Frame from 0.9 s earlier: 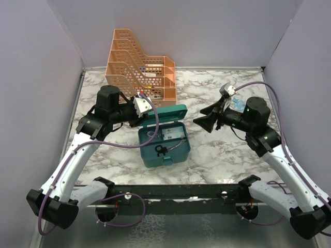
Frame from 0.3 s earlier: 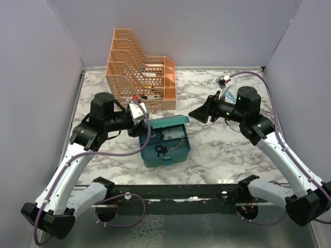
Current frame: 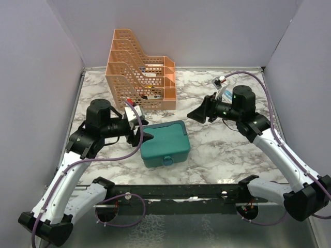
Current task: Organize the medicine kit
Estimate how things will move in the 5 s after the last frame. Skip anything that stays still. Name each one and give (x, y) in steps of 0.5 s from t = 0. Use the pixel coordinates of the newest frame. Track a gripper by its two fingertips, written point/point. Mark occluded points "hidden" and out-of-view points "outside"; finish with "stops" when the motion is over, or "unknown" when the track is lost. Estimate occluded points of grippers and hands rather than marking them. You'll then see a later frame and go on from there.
teal medicine box: (165, 144) (165, 144) (165, 144) (167, 143) (165, 139) (160, 129) stops
robot's left gripper: (149, 123)/(153, 136) (135, 129)/(147, 132) (138, 144)/(146, 142) (142, 141)/(146, 140) (142, 139)/(146, 137) (137, 133)/(143, 131) (125, 129)/(140, 127) (128, 116)/(145, 118) (133, 117)/(149, 122) stops
robot's right gripper: (188, 115)/(194, 112) (188, 129)/(195, 127) (187, 136)/(192, 136) (187, 136)/(193, 136) (184, 130)/(187, 131) (176, 112)/(180, 112) (186, 115)/(195, 115) (177, 144)/(184, 145) (167, 146)/(173, 147) (164, 143)/(169, 145) (162, 140)/(168, 142)

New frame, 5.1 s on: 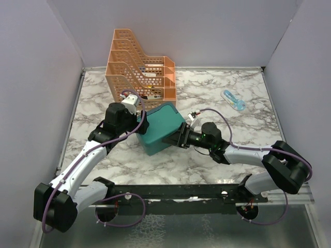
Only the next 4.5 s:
robot's left gripper: (133, 119)/(149, 124) (134, 119)/(149, 124) (134, 119)/(149, 124) (134, 119)/(149, 123) (133, 115)/(149, 119) (133, 119)/(148, 124) (133, 120)/(147, 124) (129, 119)/(146, 121) (112, 116)/(132, 119) (86, 123)/(109, 126)
robot's right gripper: (162, 140)/(167, 142) (164, 139)/(168, 141) (163, 134)/(167, 137) (165, 133)/(170, 136) (173, 143)/(176, 143) (168, 143)/(171, 144) (166, 143)/(168, 143) (168, 139)/(170, 139) (196, 126)/(207, 125) (243, 121)/(257, 121)

